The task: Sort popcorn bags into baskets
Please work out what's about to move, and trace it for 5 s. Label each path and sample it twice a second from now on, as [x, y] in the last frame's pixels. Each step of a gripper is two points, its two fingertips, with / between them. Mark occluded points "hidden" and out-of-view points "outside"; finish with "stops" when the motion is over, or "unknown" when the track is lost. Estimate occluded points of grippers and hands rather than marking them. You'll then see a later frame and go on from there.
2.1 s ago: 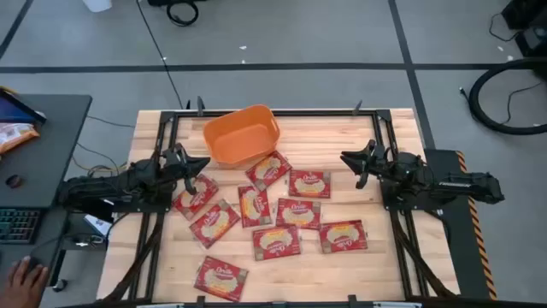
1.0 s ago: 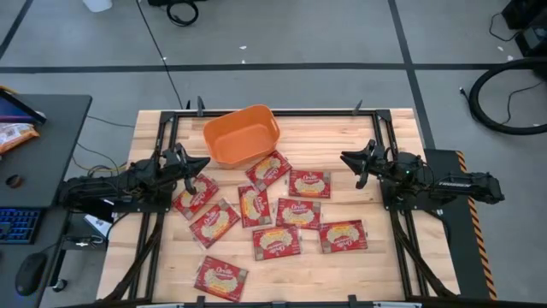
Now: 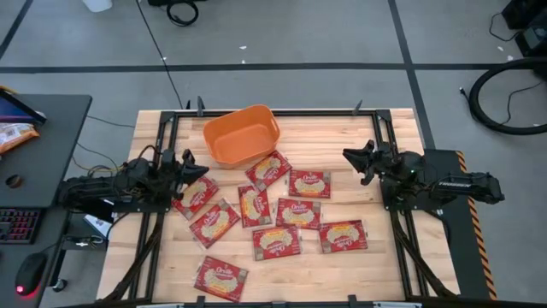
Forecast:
red popcorn bag: [195, 196] [195, 196] [195, 196] [195, 196] [195, 196] [195, 196] [194, 196] [194, 196] [197, 198] [218, 191] [242, 161]
robot's left gripper: [209, 169]/[209, 170] [221, 174]/[221, 179] [222, 174]/[224, 179] [216, 174]/[219, 179] [201, 184]/[209, 191] [202, 191]/[210, 199] [200, 206]/[207, 214] [198, 202]/[206, 210] [198, 205]/[200, 207] [216, 206]/[216, 207] [243, 159]/[244, 159]
robot's right gripper: [343, 153]/[344, 150] [343, 150]/[343, 147] [339, 153]/[340, 148] [336, 150]/[337, 145] [338, 143]/[339, 138] [334, 144]/[336, 140] [327, 144]/[328, 140] stops

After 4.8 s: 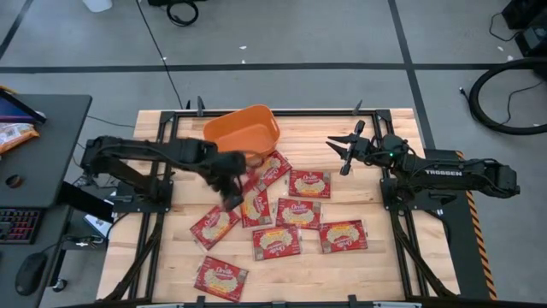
red popcorn bag: [237, 181] [249, 131] [242, 145] stops
red popcorn bag: [268, 170] [268, 170] [268, 170] [268, 170] [268, 170] [269, 170] [269, 170] [266, 174] [255, 155] [248, 130] [244, 131]
robot's left gripper: [238, 191]/[238, 192] [243, 137]/[243, 137] [241, 140]/[241, 140] [255, 149]/[259, 156] [271, 169]/[274, 177] [272, 177]/[275, 184] [265, 181]/[265, 182] [264, 181]/[264, 182] [266, 160]/[266, 160] [259, 133]/[259, 133] [252, 121]/[252, 121]

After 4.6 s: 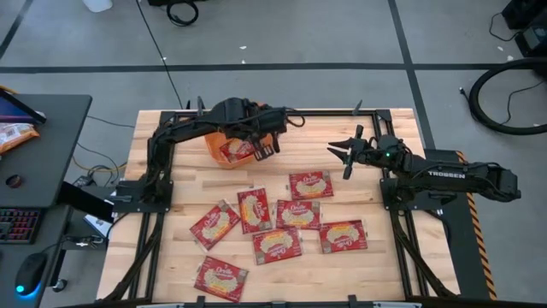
red popcorn bag: [247, 125] [243, 132] [239, 139] [237, 144] stops
red popcorn bag: [255, 210] [255, 210] [255, 210] [255, 210] [255, 210] [255, 210] [256, 210] [259, 210] [261, 207] [270, 166] [241, 137]
robot's left gripper: [257, 129]/[257, 129] [247, 126]/[247, 126] [235, 133]/[235, 134] [247, 148]/[250, 156] [250, 190]/[247, 199] [247, 198]/[239, 206] [248, 203]/[240, 211] [251, 207]/[244, 214] [251, 212]/[250, 212] [262, 174]/[263, 174] [235, 140]/[236, 140]

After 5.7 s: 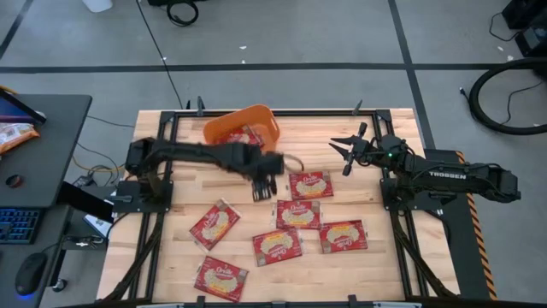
red popcorn bag: [215, 224] [215, 224] [215, 224] [214, 225] [207, 227] [199, 222] [222, 202] [241, 183] [249, 157] [238, 132] [231, 136]
robot's left gripper: [264, 171]/[266, 181] [244, 203]/[249, 212] [224, 224]/[231, 232] [218, 226]/[225, 234] [210, 231]/[215, 239] [208, 231]/[208, 232] [224, 207]/[224, 208] [242, 186]/[242, 186] [251, 154]/[251, 154] [233, 131]/[233, 131] [223, 135]/[223, 135]

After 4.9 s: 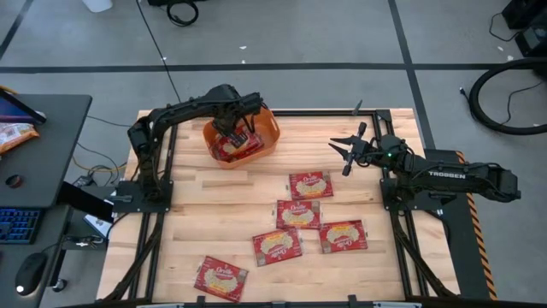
red popcorn bag: [220, 278] [220, 278] [220, 278] [220, 278] [220, 278] [220, 278] [220, 278] [220, 278] [220, 279] [230, 229] [233, 214]
robot's left gripper: [223, 133]/[223, 133] [228, 136]/[229, 137] [250, 139]/[253, 146] [265, 164]/[264, 174] [261, 184]/[259, 194] [241, 228]/[239, 239] [224, 267]/[224, 275] [224, 274]/[223, 281] [223, 274]/[221, 281] [232, 225]/[231, 231] [233, 214]/[232, 220]

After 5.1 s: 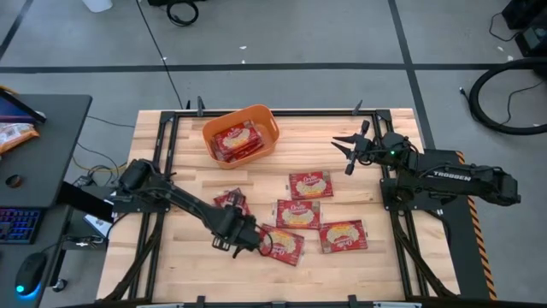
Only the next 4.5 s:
red popcorn bag: [233, 210] [234, 210] [234, 210] [236, 210] [244, 212] [248, 204] [251, 204] [253, 206] [251, 212] [251, 212]
robot's left gripper: [234, 214]/[232, 221] [228, 210]/[221, 218] [226, 212]/[218, 218] [226, 212]/[220, 217] [232, 218]/[232, 218] [241, 201]/[241, 201] [252, 191]/[252, 191] [260, 182]/[260, 182] [258, 200]/[260, 211] [257, 219]/[258, 235]
robot's right gripper: [331, 143]/[333, 138] [331, 142]/[333, 138] [331, 144]/[332, 139] [330, 144]/[332, 140] [330, 144]/[332, 140] [330, 144]/[332, 140] [330, 145]/[331, 141] [320, 155]/[320, 150] [319, 151]/[320, 146] [319, 151]/[320, 146]

